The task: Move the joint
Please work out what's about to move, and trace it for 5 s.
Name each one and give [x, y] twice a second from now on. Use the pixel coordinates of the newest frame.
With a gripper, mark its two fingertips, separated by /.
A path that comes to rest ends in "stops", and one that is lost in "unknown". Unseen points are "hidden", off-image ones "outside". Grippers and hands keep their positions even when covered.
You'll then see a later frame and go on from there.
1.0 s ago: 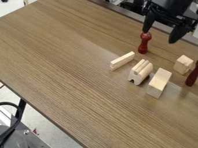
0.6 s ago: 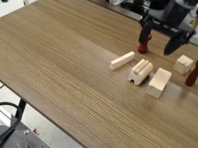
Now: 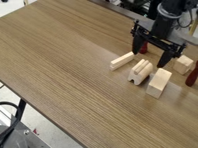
wooden joint block: [140, 72] [140, 72] [140, 72] [140, 72] [140, 72] [140, 72] [140, 73] [141, 71] [148, 72] [144, 72] [130, 70]
thin wooden stick: [123, 59] [123, 59] [123, 59] [123, 59] [123, 59] [123, 59] [123, 59] [121, 58] [116, 53] [113, 51] [113, 51]
thin wooden stick: [122, 63] [122, 63] [122, 63] [122, 63] [122, 63] [122, 63] [122, 63] [121, 63] [119, 60] stops
black robot gripper: [135, 54]/[158, 67] [136, 56]/[158, 70] [136, 59]/[157, 73] [134, 62]/[154, 75] [131, 65]/[152, 77] [130, 68]/[149, 79] [131, 71]/[148, 80] [132, 73]/[149, 77] [140, 74]/[155, 73] [133, 73]/[152, 72] [119, 69]/[141, 73]

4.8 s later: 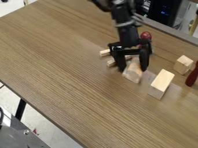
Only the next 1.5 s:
wooden joint block: [134, 70] [125, 69] [124, 69] [128, 71]
black robot gripper: [122, 71]/[144, 71] [115, 66]/[136, 75] [116, 66]/[137, 77] [123, 64]/[145, 74]

